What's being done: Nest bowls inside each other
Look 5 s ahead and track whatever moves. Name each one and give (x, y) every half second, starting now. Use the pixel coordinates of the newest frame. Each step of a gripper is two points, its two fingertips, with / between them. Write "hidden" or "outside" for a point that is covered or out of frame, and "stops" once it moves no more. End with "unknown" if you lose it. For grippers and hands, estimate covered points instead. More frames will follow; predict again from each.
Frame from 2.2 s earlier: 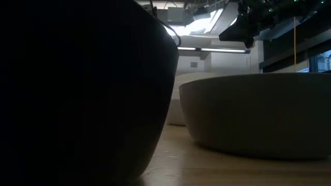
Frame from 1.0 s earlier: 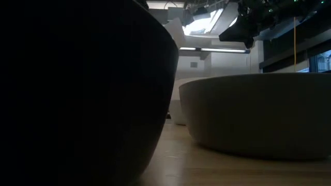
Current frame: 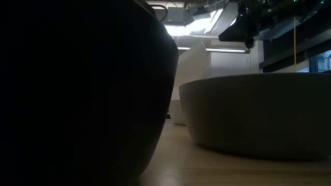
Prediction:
white bowl: (185, 67) (170, 77) (157, 82) (156, 85) stops
stack of beige and white bowls: (198, 101) (172, 101) (157, 101) stops
robot's left gripper: (173, 69)/(173, 69) (159, 83)/(159, 83) (148, 89)/(148, 89) (152, 85)/(154, 84) (159, 65)/(160, 61) (132, 43)/(129, 38) (93, 57)/(85, 51) (63, 78)/(50, 73) (56, 83)/(41, 79) (57, 83)/(41, 79) (49, 89)/(35, 86)
robot's right gripper: (219, 37)/(219, 39) (219, 38)/(219, 39) (219, 38)/(219, 39) (219, 38)/(219, 40) (219, 38)/(220, 40) (219, 39)/(220, 41) (218, 44)/(218, 45) (213, 48)/(214, 49) stops

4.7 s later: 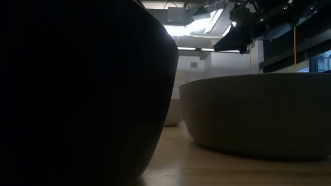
robot's left gripper: (56, 83)/(41, 79) (51, 94)/(38, 92) (46, 105)/(32, 102) (39, 107)/(38, 107) (54, 88)/(54, 88) (120, 61)/(120, 61) (139, 60)/(139, 60) (133, 79)/(133, 79) (122, 83)/(122, 83) (131, 80)/(132, 76) (134, 55)/(136, 51)

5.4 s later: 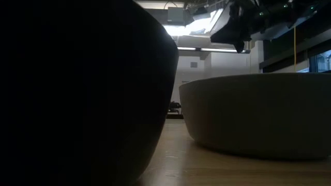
gray bowl: (264, 115) (264, 115) (264, 115) (264, 115) (264, 115) (264, 115) (264, 115) (264, 115) (263, 115) (253, 109) (214, 73)
robot's left gripper: (140, 26)/(140, 21) (141, 17)/(141, 11) (136, 20)/(135, 14) (127, 23)/(125, 17) (121, 28)/(118, 22) (119, 29)/(116, 23) (120, 29)/(117, 24) (120, 30)/(117, 24) (119, 30)/(117, 24) (118, 31)/(115, 26) (114, 34)/(111, 29)
robot's right gripper: (211, 39)/(211, 41) (215, 17)/(213, 20) outside/(213, 2) outside/(202, 14) outside outside/(216, 15) (241, 56)/(237, 69) (245, 97)/(241, 102) (237, 105)/(236, 108) (236, 106)/(236, 107) (213, 90)/(213, 90)

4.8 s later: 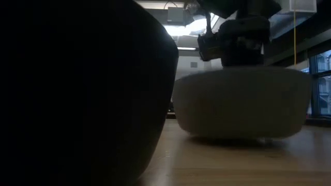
gray bowl: (242, 102) (173, 31) (146, 28) hidden (153, 67) stops
robot's left gripper: (115, 34)/(112, 28) (114, 34)/(111, 29) (110, 1)/outside outside outside outside outside outside outside stops
robot's right gripper: (230, 105)/(230, 105) (178, 51)/(178, 51) (162, 34)/(162, 34) (152, 49)/(152, 49) (158, 69)/(158, 69) (156, 64)/(158, 67) (141, 24)/(144, 35) outside/(133, 4) (122, 9)/(124, 32) (124, 44)/(126, 69) (117, 59)/(122, 80)

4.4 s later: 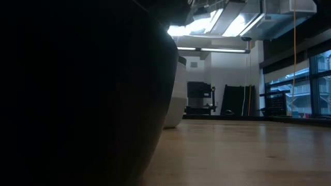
black bowl: (52, 90) (52, 90) (52, 90) (52, 90) (52, 90) (51, 90) (50, 90) (49, 91) (48, 93) (46, 95) (46, 96)
robot's right gripper: (123, 42)/(125, 66) (119, 59)/(124, 81) (117, 62)/(122, 78) (121, 66)/(124, 78) (120, 65)/(123, 77) (78, 9)/(85, 21) outside (78, 35)/(83, 51) (103, 63)/(107, 78) (102, 60)/(107, 78) (89, 38)/(95, 58)

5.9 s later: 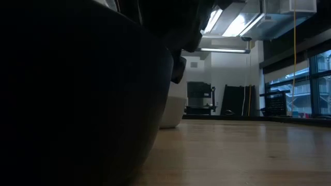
black bowl: (46, 96) (63, 91) (125, 66) (104, 35) (116, 23) (141, 15) (146, 28) (153, 38) (153, 60) stops
robot's right gripper: (130, 79)/(133, 93) (131, 87)/(134, 99) (133, 93)/(133, 95) (124, 76)/(124, 76) outside (144, 22)/(144, 22) (149, 36)/(149, 36) (154, 44)/(154, 44) (153, 68)/(153, 68) (147, 61)/(148, 64) (141, 30)/(141, 37)

